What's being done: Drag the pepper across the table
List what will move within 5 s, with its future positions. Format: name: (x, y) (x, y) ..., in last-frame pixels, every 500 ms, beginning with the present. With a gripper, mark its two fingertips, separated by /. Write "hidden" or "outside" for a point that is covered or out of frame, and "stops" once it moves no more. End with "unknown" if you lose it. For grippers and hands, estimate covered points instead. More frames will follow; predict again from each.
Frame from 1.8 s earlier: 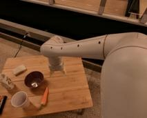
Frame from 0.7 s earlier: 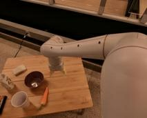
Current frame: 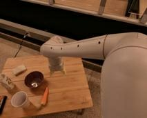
robot's right gripper: (52, 77)/(66, 76) (48, 78)/(62, 76) (45, 82)/(59, 78) (38, 90)/(53, 84) (35, 94)/(50, 89) (36, 93)/(51, 90) stops

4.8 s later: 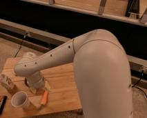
robot's right gripper: (36, 93)/(51, 91) (36, 93)/(51, 91) (36, 93)/(51, 91) (36, 92)/(51, 90) (36, 91)/(51, 88) (37, 89)/(52, 86) (40, 91)/(54, 89) (41, 93)/(54, 91) (39, 94)/(53, 92) stops

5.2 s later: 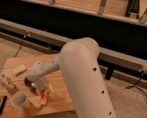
orange pepper: (45, 98) (45, 98) (45, 98) (45, 98) (45, 99) (45, 102) (44, 105) (44, 110) (44, 113) hidden hidden
robot's right gripper: (39, 94)/(53, 92) (39, 95)/(52, 92) (41, 95)/(51, 93) (42, 96)/(51, 94) (41, 97)/(50, 95) (40, 99)/(50, 96) (40, 102)/(49, 99) (38, 108)/(48, 104) (37, 115)/(48, 109) outside/(48, 112) outside/(50, 109)

